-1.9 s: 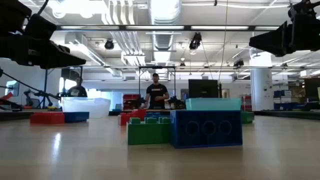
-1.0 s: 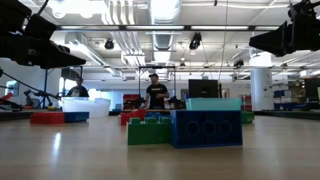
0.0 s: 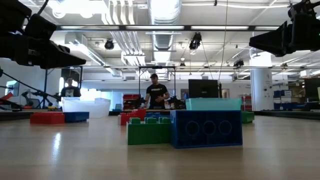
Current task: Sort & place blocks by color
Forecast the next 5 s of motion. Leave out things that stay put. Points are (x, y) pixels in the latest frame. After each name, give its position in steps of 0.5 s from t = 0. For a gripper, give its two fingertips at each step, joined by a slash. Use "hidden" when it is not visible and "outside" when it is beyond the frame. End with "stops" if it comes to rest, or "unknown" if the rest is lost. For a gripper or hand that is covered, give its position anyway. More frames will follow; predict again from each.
robot's left gripper: (82, 68)/(82, 68) (82, 68)/(82, 68) (85, 51)/(85, 51) (86, 25)/(86, 25) (84, 16)/(84, 16) (80, 10)/(80, 10) outside stops
robot's right gripper: (250, 48)/(249, 50) (250, 48)/(249, 50) (250, 49)/(248, 45) (250, 39)/(249, 50) (250, 40)/(249, 50) (247, 29)/(247, 39) (237, 24)/(239, 30) (250, 54)/(247, 55) (252, 71)/(244, 68) (237, 82)/(228, 80) (249, 102)/(233, 98)

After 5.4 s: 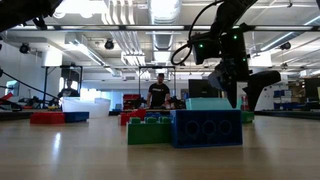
green block: (244, 116) (244, 116) (239, 116) (211, 84) (182, 51) (161, 35) (154, 44) (154, 44) (154, 44) (154, 45) (151, 50)
robot's left gripper: outside outside outside outside outside (103, 5)/(103, 5) (133, 26)/(134, 21) (152, 31)/(156, 22) (158, 41)/(162, 34) (159, 38)/(161, 35) (156, 43)/(159, 40)
robot's right gripper: (250, 110)/(235, 107) (247, 117)/(231, 114) (239, 119)/(232, 117) (219, 91)/(216, 89) (171, 39)/(172, 41) (155, 39)/(158, 43) (150, 42)/(151, 46) (151, 43)/(152, 47) (151, 44)/(152, 48) (151, 45)/(152, 49) (154, 44)/(156, 51)

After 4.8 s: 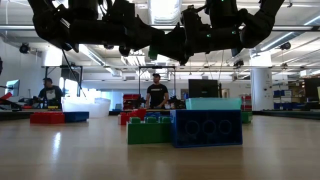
green block: (154, 46) (139, 58) (103, 72) (90, 91) hidden hidden hidden hidden hidden hidden hidden
robot's left gripper: (159, 39)/(161, 36) (145, 53)/(149, 52) (100, 67)/(105, 69) (91, 90)/(97, 92) (91, 87)/(100, 89) (116, 56)/(121, 49) (135, 51)/(137, 41) (149, 58)/(149, 54) (135, 39)/(133, 39) (123, 27)/(120, 29) (114, 20)/(111, 20)
robot's right gripper: (151, 44)/(152, 51) (167, 48)/(170, 53) (177, 35)/(180, 40) (177, 42)/(180, 45) (177, 42)/(180, 45) (177, 41)/(180, 46) (177, 41)/(180, 45) (178, 44)/(182, 49) (170, 40)/(173, 48) (170, 77)/(182, 82) (148, 98)/(163, 100)

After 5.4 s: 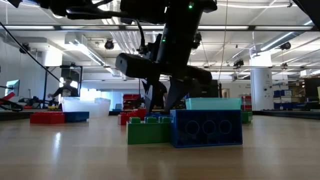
robot's right gripper: (152, 111)/(167, 111) (150, 112)/(170, 112) (146, 118)/(170, 118) (171, 122)/(186, 118) (179, 120)/(179, 120) (191, 105)/(195, 103) (159, 75)/(162, 73) (160, 90)/(163, 88) (165, 104)/(170, 102) (164, 123)/(169, 119) (165, 121)/(168, 118)

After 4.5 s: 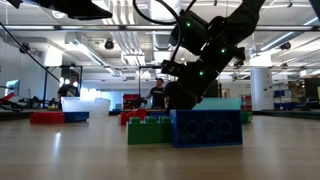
blue block: (164, 118) (164, 118) (185, 74) (252, 46) hidden hidden hidden hidden hidden hidden hidden
robot's left gripper: (110, 16)/(108, 15) (110, 16)/(108, 15) (110, 17)/(108, 15) (110, 17)/(108, 15) (110, 17)/(108, 15) (110, 17)/(108, 15) (110, 17)/(108, 15) (110, 17)/(108, 15) (118, 26)/(116, 22) (121, 41)/(120, 36) (130, 68)/(128, 65)
robot's right gripper: (164, 123)/(169, 119) (165, 121)/(168, 118) (176, 75)/(180, 77) (260, 40)/(264, 49) outside outside outside (308, 39)/(316, 49) (217, 30)/(220, 35) (199, 47)/(201, 48) (204, 29)/(206, 32)

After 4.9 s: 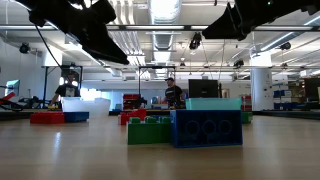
red block: (139, 114) (139, 114) (139, 114) (141, 112) (142, 109) (150, 67) (157, 25) (162, 0) hidden hidden hidden
robot's left gripper: (127, 62)/(125, 58) (137, 93)/(137, 92) (138, 102)/(141, 104) (140, 109)/(143, 113) (145, 100)/(146, 101) (162, 22)/(163, 16) (159, 10)/(160, 1) outside outside outside outside
robot's right gripper: (202, 33)/(204, 36) (209, 27)/(211, 32) (208, 27)/(209, 31) (208, 27)/(209, 32) (208, 27)/(209, 32) (199, 22)/(199, 26) (181, 9)/(184, 8) outside outside outside outside

